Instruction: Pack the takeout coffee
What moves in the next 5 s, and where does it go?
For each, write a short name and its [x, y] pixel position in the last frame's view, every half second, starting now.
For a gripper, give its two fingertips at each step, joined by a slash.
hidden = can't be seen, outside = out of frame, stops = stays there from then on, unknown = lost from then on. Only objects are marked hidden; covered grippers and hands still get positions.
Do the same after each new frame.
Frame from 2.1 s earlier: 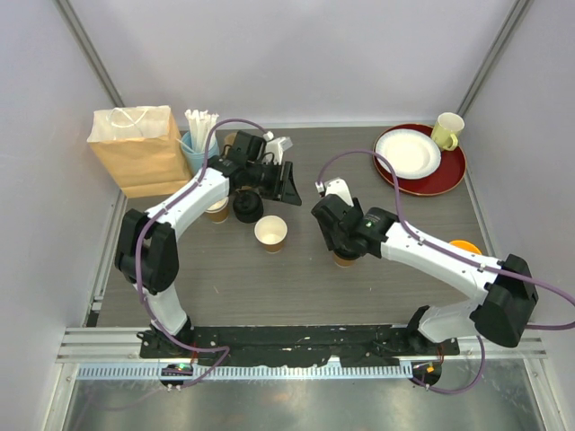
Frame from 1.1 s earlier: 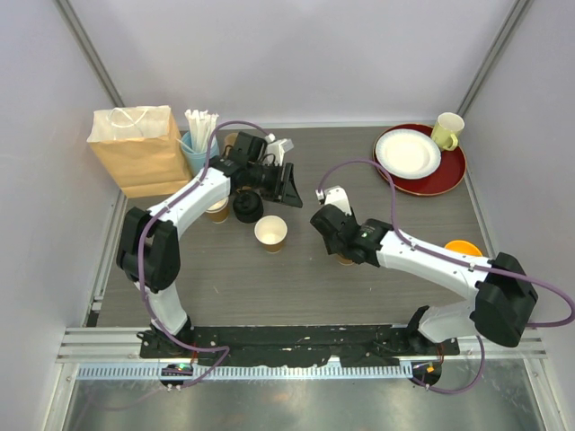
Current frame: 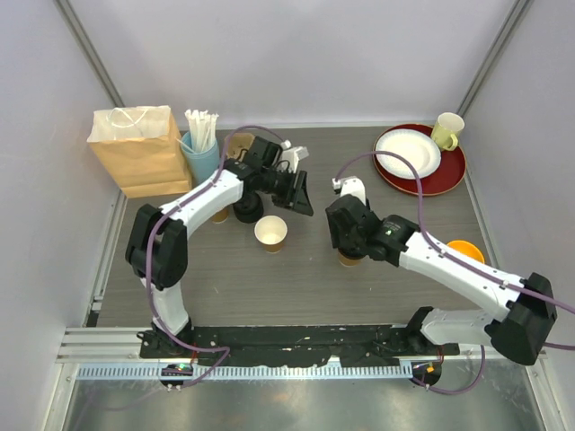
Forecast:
robot's left gripper: [305, 212]/[313, 213] [329, 230]/[337, 230] [336, 232]/[341, 232] [337, 240]/[339, 239] [338, 241]/[339, 241] [338, 242]/[339, 242] [338, 243]/[339, 243] [338, 240]/[339, 240] [333, 237]/[339, 238] [324, 218]/[332, 221] [241, 169]/[252, 178]
robot's right gripper: [338, 232]/[358, 227] [380, 222]/[389, 227] [369, 237]/[376, 242] [367, 239]/[373, 243] [367, 237]/[372, 241] [367, 237]/[371, 240] [367, 237]/[371, 240] [368, 237]/[373, 240] [371, 239]/[377, 242] [374, 227]/[382, 231] [365, 218]/[374, 219]

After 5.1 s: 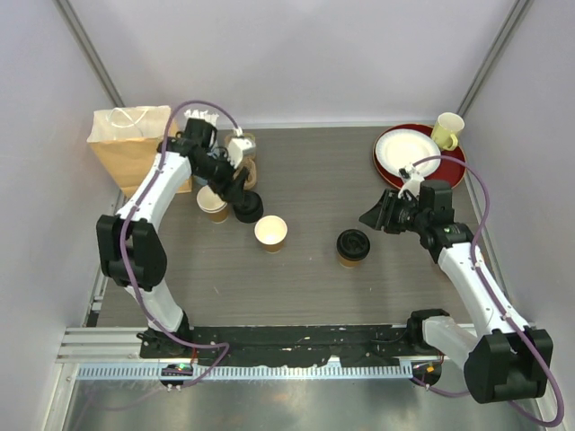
black cup lid: [248, 205] [248, 205] [248, 205] [248, 205] [247, 205] [245, 203] [244, 197] [242, 192] [254, 199] [265, 220] [271, 229]
robot's left gripper: [235, 190]/[244, 201] [240, 206]/[242, 221] [246, 204]/[246, 214] [245, 206]/[245, 212] [245, 211]/[245, 213] [244, 210]/[244, 216] [244, 214]/[244, 214] [243, 208]/[243, 208] [264, 218]/[264, 218] [269, 236]/[269, 237] [274, 237]/[274, 238]

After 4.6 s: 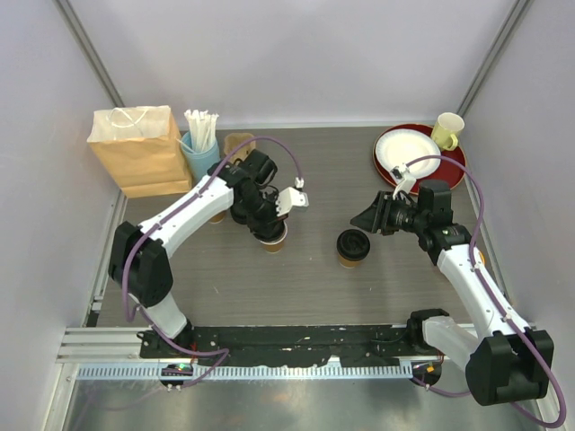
robot's left gripper: [271, 235]/[271, 235] [274, 238]/[274, 238] [274, 238]/[274, 239] [272, 229]/[274, 242] [246, 189]/[255, 196] [250, 214]/[258, 213] [250, 220]/[255, 218] [254, 225]/[257, 223] [259, 226]/[259, 225] stops
robot's right gripper: [352, 221]/[360, 221] [352, 221]/[360, 221] [352, 222]/[360, 222] [352, 222]/[360, 222] [312, 207]/[328, 205] [282, 218]/[301, 218] [276, 216]/[293, 217] [274, 218]/[289, 219] [277, 223]/[288, 224] stops

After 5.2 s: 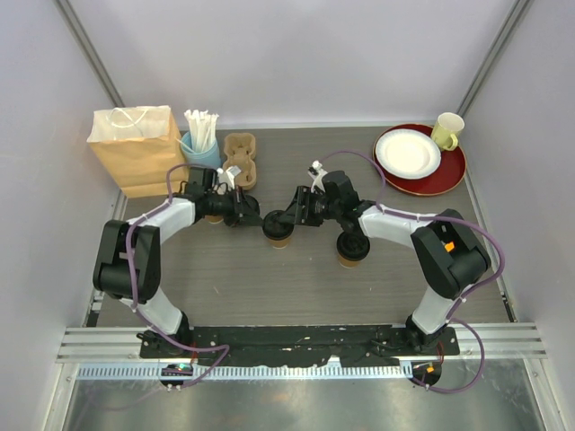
robot's right gripper: [280, 221]/[291, 222] [278, 222]/[295, 223] [282, 217]/[297, 218] [295, 212]/[303, 214] [293, 223]/[299, 225] [294, 223]/[297, 224] [295, 223]/[296, 224] [295, 223]/[297, 224] [297, 222]/[299, 223] [297, 222]/[303, 223] [295, 210]/[315, 208]

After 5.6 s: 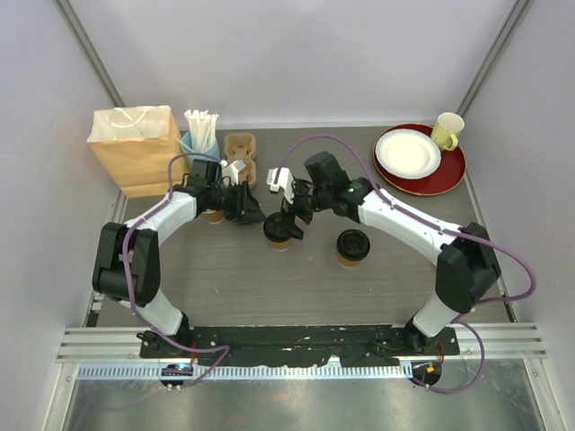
robot's right gripper: [278, 233]/[283, 203] [281, 236]/[280, 207] [278, 239]/[277, 213] [276, 238]/[276, 215] [276, 239]/[278, 216] [275, 238]/[279, 215] [275, 238]/[280, 215] [276, 238]/[281, 215] [277, 238]/[284, 215] stops

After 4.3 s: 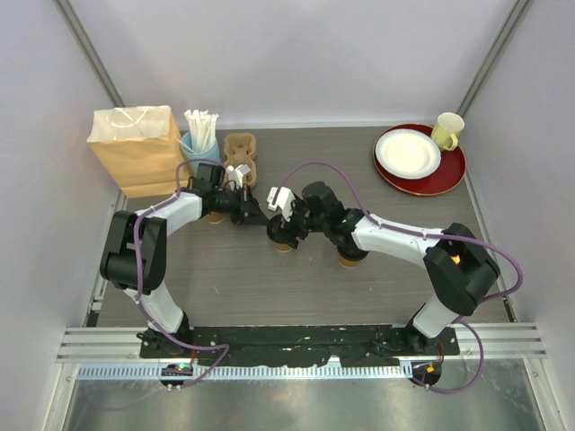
brown paper cup: [282, 233] [282, 233] [283, 232] [302, 216] [328, 193] [331, 191] [334, 197] [333, 198] [330, 199] [324, 204] [319, 213]
black cup lid: [282, 229] [282, 229] [283, 227] [302, 209] [329, 186] [332, 184] [334, 189] [334, 190] [331, 191] [325, 197] [320, 206]
robot's left gripper: [269, 224]/[269, 224] [268, 223]/[270, 223] [261, 218]/[267, 217] [253, 199]/[260, 199] [247, 186]/[255, 186] [229, 169]/[241, 171] [220, 162]/[236, 169] [236, 161]/[250, 170] [237, 161]/[250, 170] [273, 195]/[285, 197] [295, 197]/[306, 195]
robot's right gripper: [278, 238]/[286, 216] [277, 239]/[287, 217] [278, 235]/[288, 214] [298, 214]/[314, 198] [323, 187]/[343, 178] [324, 187]/[346, 176] [325, 193]/[349, 180] [324, 194]/[349, 181] [322, 193]/[346, 180] [317, 202]/[340, 185] [311, 213]/[330, 194]

